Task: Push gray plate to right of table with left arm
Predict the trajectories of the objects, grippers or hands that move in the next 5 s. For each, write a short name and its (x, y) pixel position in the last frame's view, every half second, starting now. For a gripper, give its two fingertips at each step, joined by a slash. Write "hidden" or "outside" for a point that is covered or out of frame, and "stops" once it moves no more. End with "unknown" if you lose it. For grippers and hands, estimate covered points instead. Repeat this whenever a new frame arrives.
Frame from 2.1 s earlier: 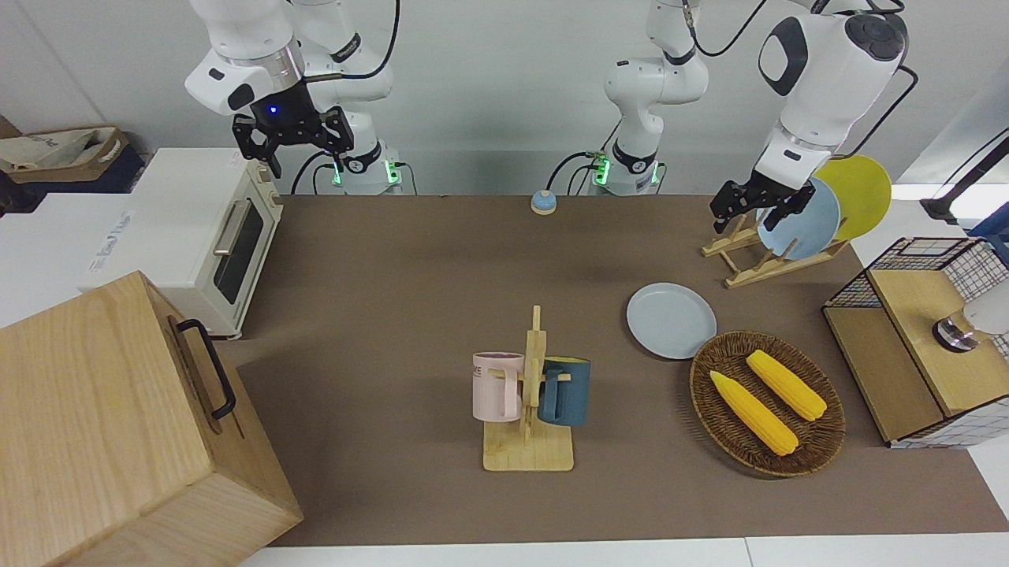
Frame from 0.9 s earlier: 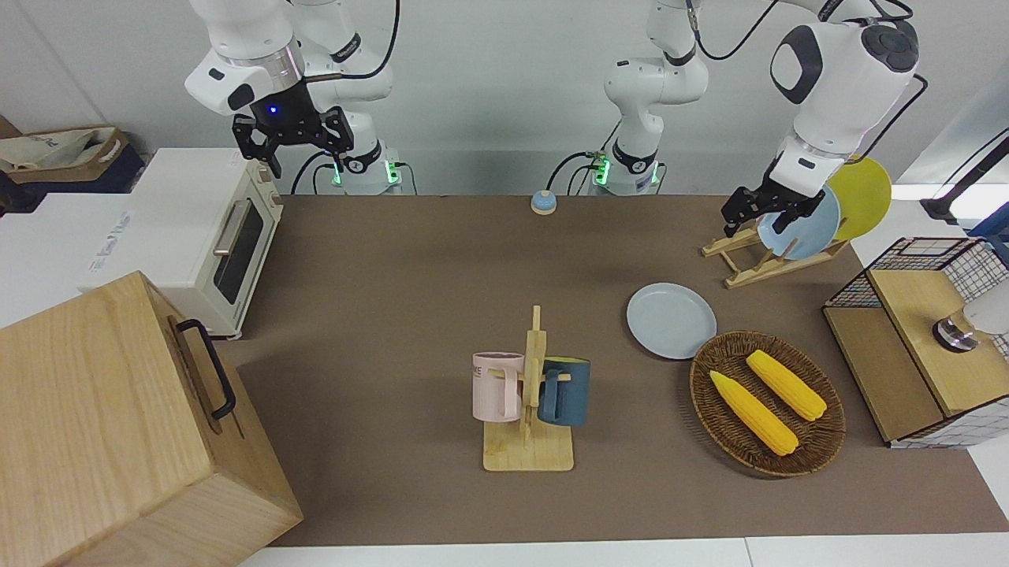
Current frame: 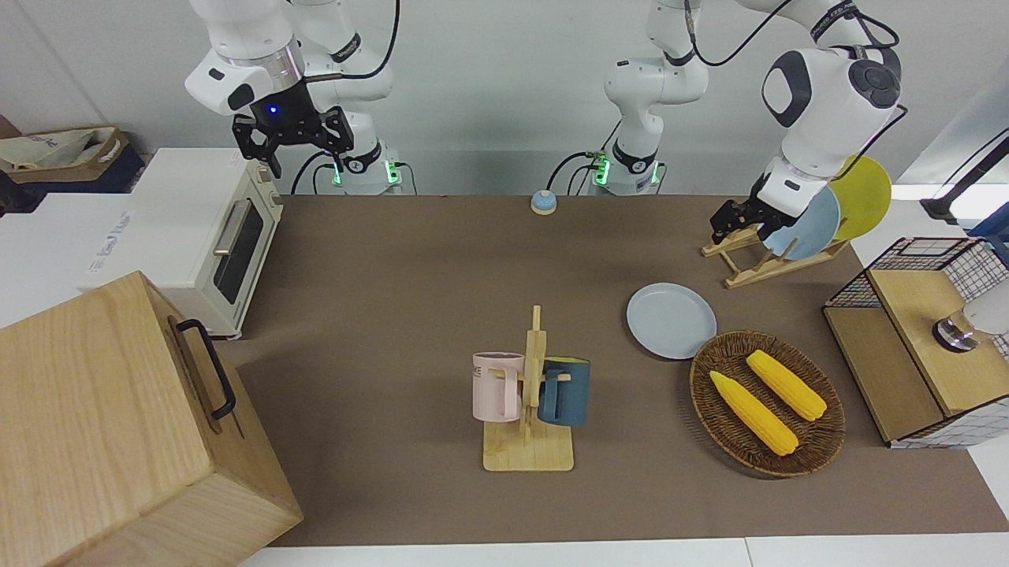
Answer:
gray plate: (672, 320) (672, 320) (672, 320) (672, 320) (672, 320) (672, 320) (672, 320) (667, 305) (661, 300) (653, 302) (632, 306)
robot's left gripper: (716, 240)/(757, 236) (713, 255)/(749, 248) (700, 268)/(734, 259) (690, 277)/(722, 267) (684, 281)/(715, 271) (682, 287)/(712, 276) (682, 291)/(710, 281) (691, 290)/(697, 289) (692, 289)/(694, 288) (683, 289)/(684, 289) (656, 290)/(657, 289)

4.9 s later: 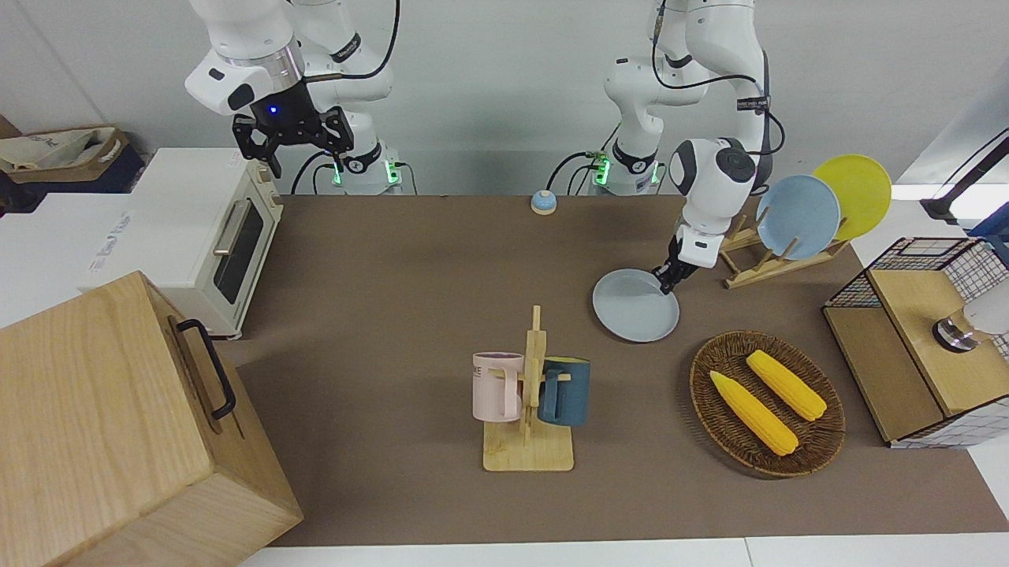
gray plate: (635, 306) (624, 306) (581, 300) (550, 299) (523, 299) (498, 301) (473, 302) (454, 302) (436, 301) (417, 299) (411, 299)
robot's left gripper: (663, 290)/(664, 290) (639, 288)/(640, 288) (613, 284)/(614, 284) (579, 283)/(580, 282) (553, 282)/(554, 281) (530, 282)/(531, 281) (503, 283)/(504, 282) (485, 284)/(486, 283) (459, 283)/(460, 282) (446, 279)/(447, 279) (440, 280)/(442, 279)

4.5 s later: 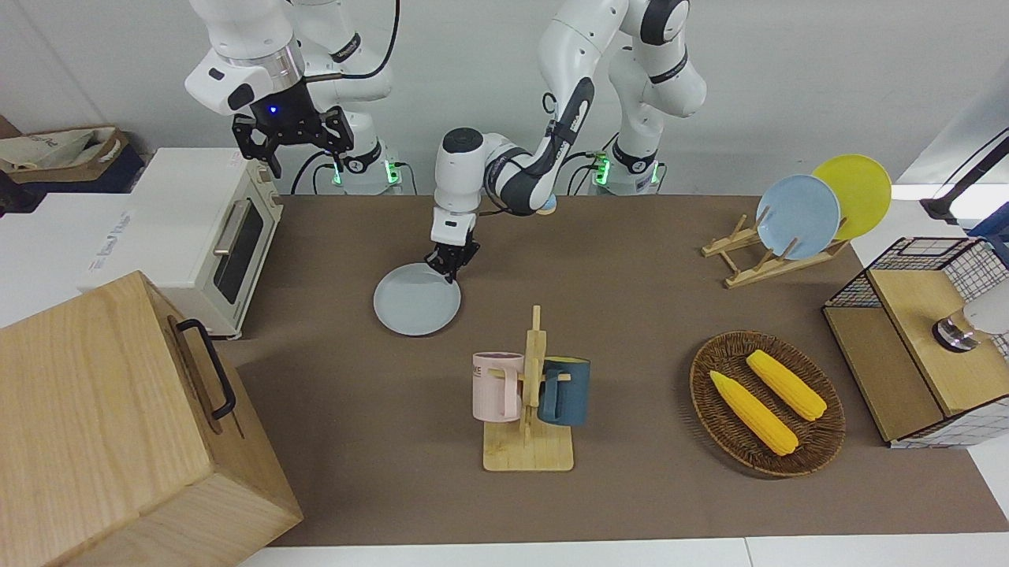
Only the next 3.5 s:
robot's left gripper: (445, 279)/(446, 279) (440, 280)/(442, 279) (432, 286)/(455, 275) (454, 288)/(487, 270) (524, 268)/(562, 253) (603, 248)/(645, 235) (684, 236)/(730, 230) (734, 222)/(783, 221)

